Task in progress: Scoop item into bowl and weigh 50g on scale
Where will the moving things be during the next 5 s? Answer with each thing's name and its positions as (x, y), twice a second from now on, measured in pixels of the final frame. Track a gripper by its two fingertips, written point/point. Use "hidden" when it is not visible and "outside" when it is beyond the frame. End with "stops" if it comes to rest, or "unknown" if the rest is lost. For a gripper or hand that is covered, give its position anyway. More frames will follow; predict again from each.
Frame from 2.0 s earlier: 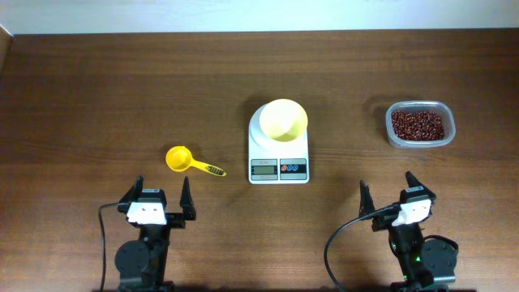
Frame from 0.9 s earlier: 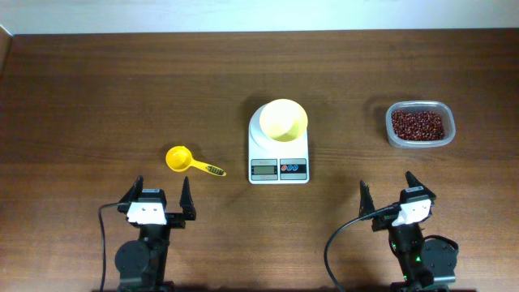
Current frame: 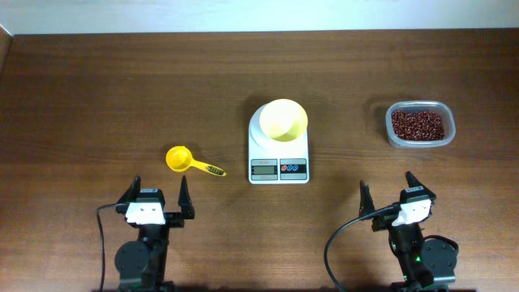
robot's left gripper: (139, 178)/(183, 177) (141, 172)/(186, 175) (132, 160)/(178, 159) (118, 134)/(166, 130) (112, 115)/(162, 114) (129, 124)/(173, 117) (147, 160)/(181, 141) (158, 173)/(187, 155) (163, 172)/(181, 161) (167, 173)/(178, 165) (169, 174)/(176, 168)

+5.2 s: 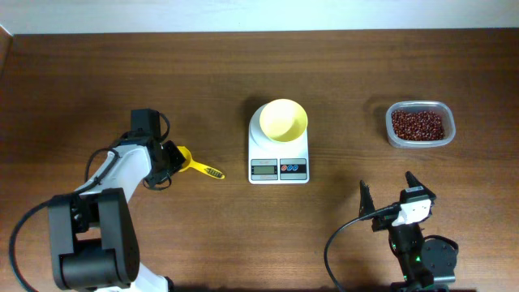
yellow measuring scoop: (191, 163) (196, 161) (202, 159) (225, 144) (252, 125) (266, 113) (262, 112) (261, 114) (265, 119) (289, 133) (296, 139)
robot's left gripper: (170, 171)/(175, 167) (173, 168)/(173, 168) (184, 162)/(184, 162) (182, 126)/(182, 126) (228, 128)/(228, 128) (246, 110)/(246, 110) (242, 113)/(242, 113) (241, 115)/(242, 115) (245, 118)/(245, 118) (274, 134)/(274, 134) (283, 140)/(283, 140)
robot's right gripper: (363, 182)/(405, 173) (363, 182)/(405, 173) (363, 182)/(405, 173) (363, 182)/(405, 173) (363, 182)/(405, 173) (363, 182)/(405, 173) (357, 183)/(393, 175) (348, 189)/(368, 183) (352, 185)/(372, 181) (331, 180)/(346, 164) (317, 169)/(324, 157)

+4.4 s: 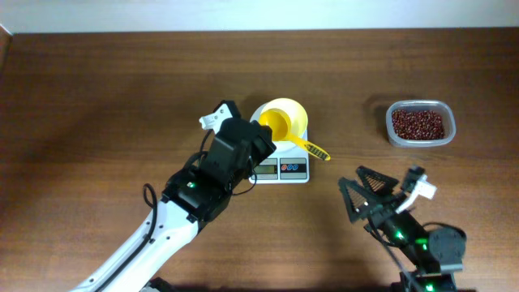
yellow measuring scoop: (287, 132) (295, 138) (302, 144) (310, 149) (309, 149) (308, 149) (308, 149) (309, 147) (316, 134) (323, 121) (328, 108)
robot's left gripper: (267, 130)/(267, 130) (282, 137)/(282, 137) (289, 146)/(289, 146) (295, 147)/(295, 147) (294, 147)/(294, 147) (294, 148)/(294, 148) (293, 148)/(293, 148) (293, 148)/(293, 148) (291, 150)/(296, 148) (288, 134)/(314, 130) (248, 114)/(284, 121)
robot's right gripper: (342, 181)/(359, 170) (321, 168)/(329, 155) (313, 163)/(317, 157) (312, 164)/(315, 161) (313, 163)/(317, 159) (314, 162)/(317, 158) (315, 161)/(317, 159) (315, 160)/(316, 159) (316, 159)/(317, 158) (330, 144)/(330, 144) (341, 103)/(341, 103)

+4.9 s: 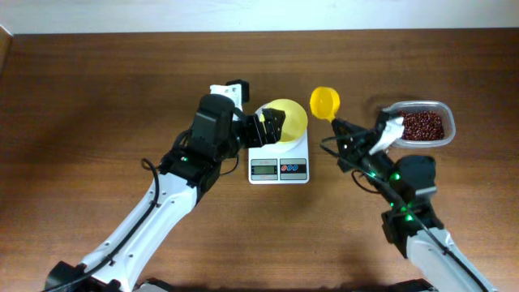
yellow measuring scoop: (329, 110) (325, 101) (321, 91) (366, 85) (368, 84) (367, 87) (366, 90) stops
robot's left gripper: (250, 117)/(284, 115) (230, 112)/(269, 126) (230, 112)/(268, 125) (254, 147)/(254, 147) (285, 158)/(285, 158) (269, 110)/(269, 110) (274, 123)/(274, 123) (268, 125)/(268, 125) (266, 125)/(266, 125) (264, 121)/(264, 121) (256, 144)/(256, 144)
robot's right gripper: (336, 119)/(336, 119) (338, 95)/(338, 95) (328, 103)/(328, 103) (372, 96)/(372, 96) (374, 95)/(374, 95) (372, 99)/(372, 99) stops

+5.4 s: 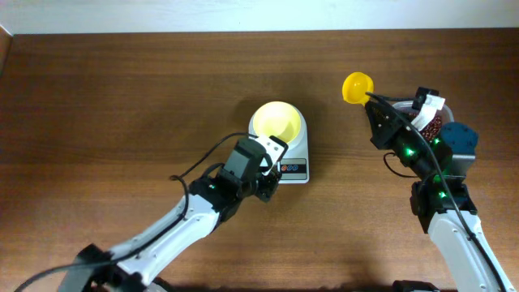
yellow measuring scoop: (363, 95) (363, 95) (363, 95) (363, 95) (363, 95) (363, 95) (364, 94) (375, 88) (388, 81) (401, 74) (404, 73)
robot's left gripper: (274, 168)/(274, 168) (282, 168)/(282, 168) (283, 163)/(283, 163) (283, 165)/(283, 165) (287, 167)/(287, 167) (287, 168)/(287, 168) (282, 161)/(282, 161) (130, 77)/(130, 77) (242, 123)/(242, 123) (287, 169)/(287, 169) (286, 167)/(286, 167)
robot's right gripper: (369, 104)/(369, 104) (369, 104)/(369, 104) (369, 104)/(369, 104) (369, 104)/(369, 104) (369, 104)/(369, 104) (369, 104)/(369, 104) (369, 104)/(369, 104) (398, 87)/(398, 87) (408, 80)/(409, 80) (406, 84)/(406, 84) (406, 84)/(406, 84)

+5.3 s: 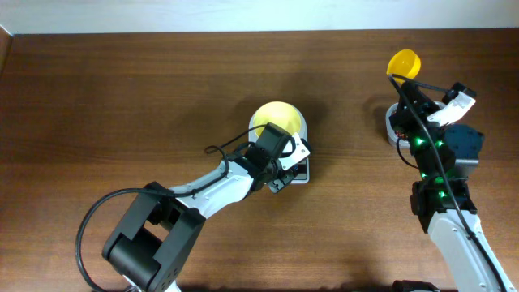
yellow measuring scoop: (404, 73) (404, 73) (404, 73) (406, 75) (406, 75) (399, 76) (390, 78) (388, 79) (384, 89) (397, 105) (408, 117)
robot's left gripper: (287, 168)/(287, 168) (285, 168)/(285, 168) (201, 63)/(201, 63) (131, 48)/(133, 48) (167, 72)/(208, 93) (208, 125)/(233, 160) (215, 132)/(240, 163) (218, 139)/(241, 172) (210, 136)/(235, 171) stops
robot's right gripper: (406, 84)/(406, 84) (406, 84)/(406, 84) (406, 84)/(407, 84) (408, 85)/(408, 85) (408, 85)/(408, 85) (403, 85)/(403, 85) (392, 89)/(392, 89) (392, 89)/(392, 89) (386, 101)/(386, 101) (403, 113)/(403, 113) (410, 121)/(410, 121)

